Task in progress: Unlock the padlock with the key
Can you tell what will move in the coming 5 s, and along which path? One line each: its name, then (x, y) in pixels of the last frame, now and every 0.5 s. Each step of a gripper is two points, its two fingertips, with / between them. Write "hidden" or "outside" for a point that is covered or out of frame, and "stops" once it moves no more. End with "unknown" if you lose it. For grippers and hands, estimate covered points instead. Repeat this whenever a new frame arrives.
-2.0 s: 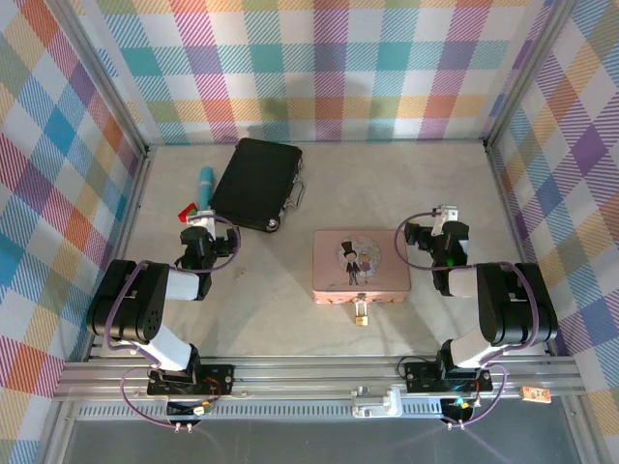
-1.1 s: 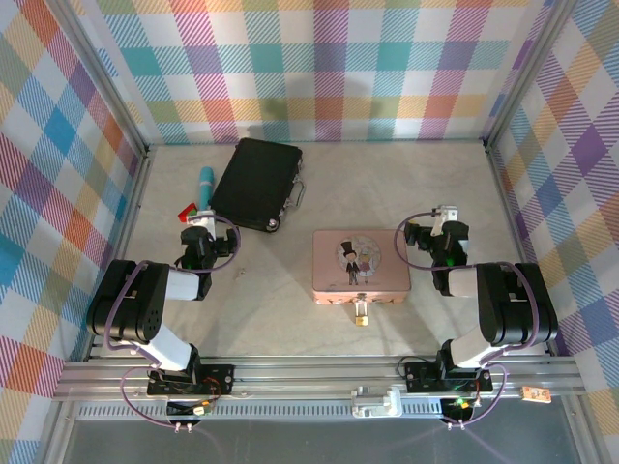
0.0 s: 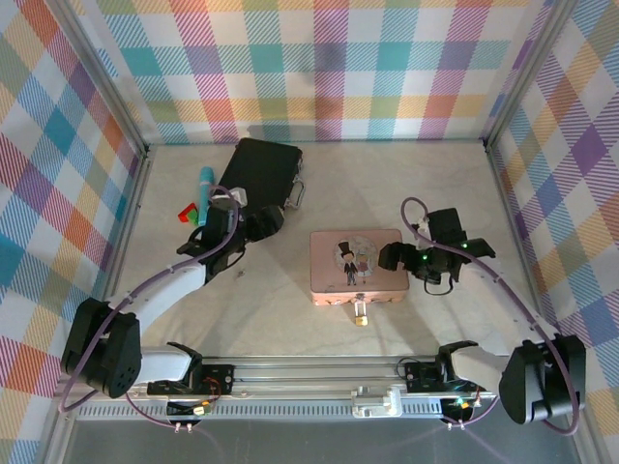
pink tin case: (359, 266) (350, 262) (346, 234) (349, 213) (352, 192) stops
brass padlock: (361, 314) (356, 307) (347, 278) (349, 256) (351, 233) stops
robot's left gripper: (249, 224)/(277, 213) (250, 230)/(276, 216) (254, 230)/(279, 216) (246, 233)/(272, 219) (228, 255)/(259, 242) (229, 267)/(253, 259) (242, 269)/(249, 267) (250, 270)/(256, 268) (254, 274)/(266, 271) (243, 275)/(257, 273) (257, 276)/(259, 275)
robot's right gripper: (382, 262)/(412, 271) (375, 258)/(396, 267) (373, 231)/(391, 240) (379, 203)/(396, 213) (375, 182)/(398, 192) (379, 181)/(406, 189) (363, 224)/(392, 228) (365, 236)/(393, 242) (360, 240)/(389, 245) (353, 246)/(382, 250) (356, 246)/(386, 250)

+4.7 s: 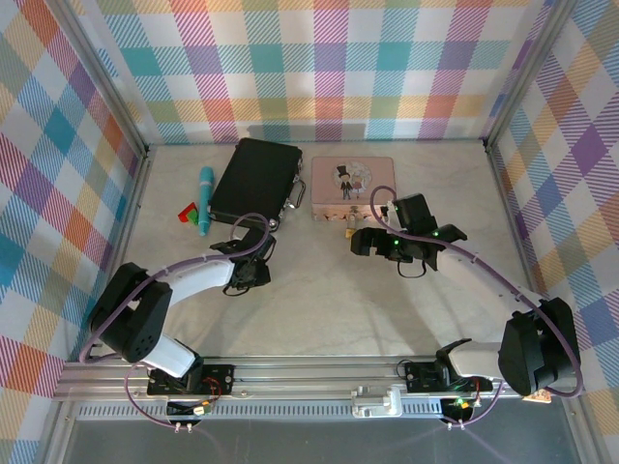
robot's left gripper: (250, 278)/(259, 277) (271, 277)/(274, 276) (293, 270)/(307, 265) (240, 250)/(264, 235) (236, 262)/(262, 246) (240, 261)/(265, 245) (271, 264)/(289, 246) (313, 266)/(321, 241) (326, 264)/(328, 238) (325, 261)/(326, 246) (325, 254)/(325, 254)
robot's right gripper: (354, 246)/(383, 250) (357, 246)/(387, 250) (355, 250)/(384, 255) (310, 279)/(326, 279) (303, 277)/(312, 277) (303, 278)/(303, 278) (320, 264)/(320, 264) (328, 257)/(329, 257) stops

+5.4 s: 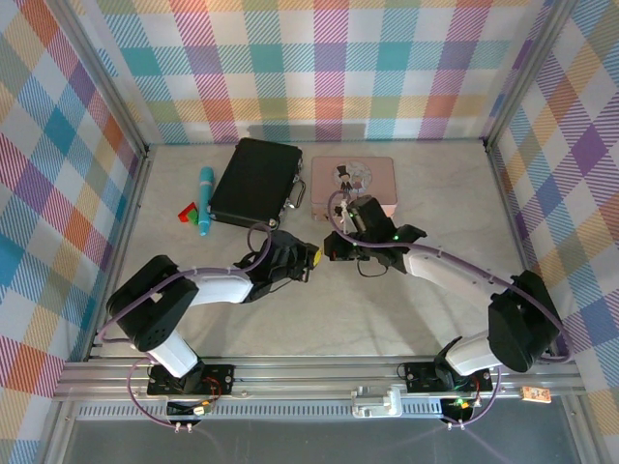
robot's left gripper: (319, 251)/(319, 251) (320, 257)/(321, 239) (319, 251)/(318, 242) (316, 257)/(315, 241) (315, 256)/(314, 241) (313, 252)/(313, 246) (311, 254)/(310, 242) (311, 248)/(310, 243) (307, 246)/(307, 246) (304, 208)/(304, 208) (314, 210)/(314, 210)
robot's right gripper: (326, 247)/(326, 247) (323, 240)/(324, 240) (317, 245)/(318, 245) (316, 246)/(316, 246) (313, 247)/(314, 247) (313, 248)/(313, 248) (312, 251)/(312, 251) (311, 252)/(311, 252) (313, 253)/(314, 253) (316, 244)/(328, 244) (315, 235)/(320, 235)

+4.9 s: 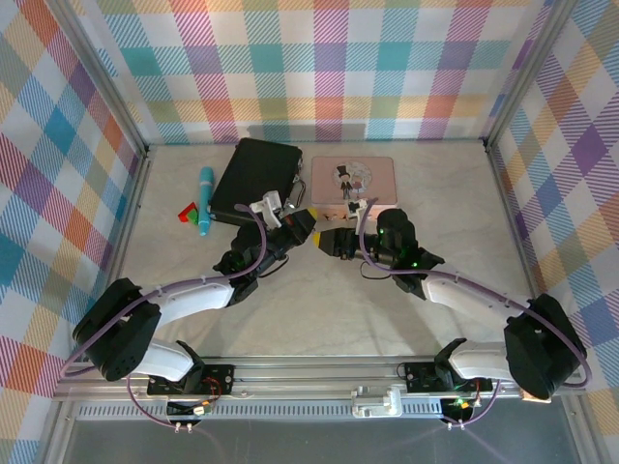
small metal key: (313, 232) (309, 227) (313, 225) (319, 233) (322, 235) (323, 228) (326, 221) (324, 220) (324, 220) (321, 220) (342, 235)
robot's left gripper: (314, 210)/(314, 210) (312, 211)/(312, 211) (306, 215)/(313, 207) (302, 216)/(313, 209) (318, 227)/(324, 225) (324, 223)/(324, 223) (326, 215)/(326, 215) (324, 214)/(324, 214) (324, 214)/(324, 214) (322, 215)/(323, 214) (311, 221)/(325, 213)
robot's right gripper: (315, 236)/(321, 236) (310, 230)/(313, 230) (314, 233)/(314, 233) (323, 241)/(323, 241) (326, 240)/(326, 240) (323, 235)/(328, 233) (326, 226)/(330, 226) (325, 227)/(328, 228) (325, 226)/(327, 226) (324, 226)/(324, 226) (348, 238)/(348, 238)

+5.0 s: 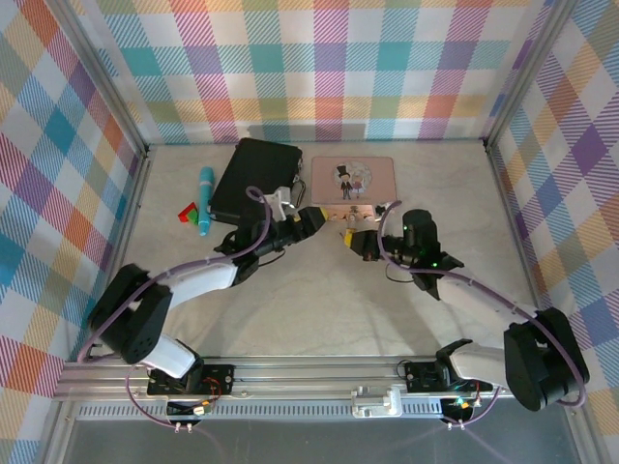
small metal key: (342, 235) (388, 243) (386, 245) (383, 250) (374, 260) (369, 246) (368, 241) (367, 237) (367, 237) stops
robot's left gripper: (311, 221)/(325, 213) (336, 232)/(355, 229) (345, 229)/(357, 228) (357, 227)/(360, 227) (362, 224)/(364, 222) stops
robot's right gripper: (347, 238)/(347, 238) (390, 245)/(391, 245) (389, 244)/(390, 244) (386, 253)/(387, 253) (378, 262)/(378, 262) (374, 248)/(374, 248) (372, 240)/(372, 240) (370, 240)/(370, 240) (371, 239)/(371, 239) (371, 237)/(371, 237) (375, 230)/(375, 230)

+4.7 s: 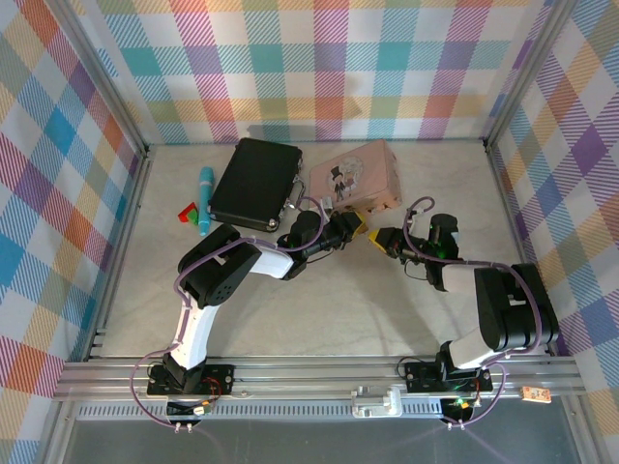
pink tin case: (355, 179) (360, 183) (365, 189) (368, 195) (367, 193) (366, 193) (362, 189) (358, 185) stops
small metal key: (368, 233) (374, 235) (378, 248) (379, 271) (379, 271) (379, 271) (379, 271) (379, 271) hidden hidden hidden
robot's left gripper: (365, 222)/(366, 220) (369, 225)/(370, 223) (369, 226)/(370, 224) (368, 227)/(369, 226) (361, 235)/(369, 227) (332, 242)/(342, 234) (322, 249)/(332, 243) (322, 247)/(333, 240) stops
robot's right gripper: (371, 235)/(372, 235) (377, 230)/(377, 230) (387, 237)/(387, 237) (392, 252)/(393, 252) (388, 243)/(406, 252) (386, 203)/(411, 213) (378, 181)/(401, 185) (376, 238)/(396, 240) (370, 281)/(382, 282) (374, 275)/(385, 275) (377, 271)/(382, 271)

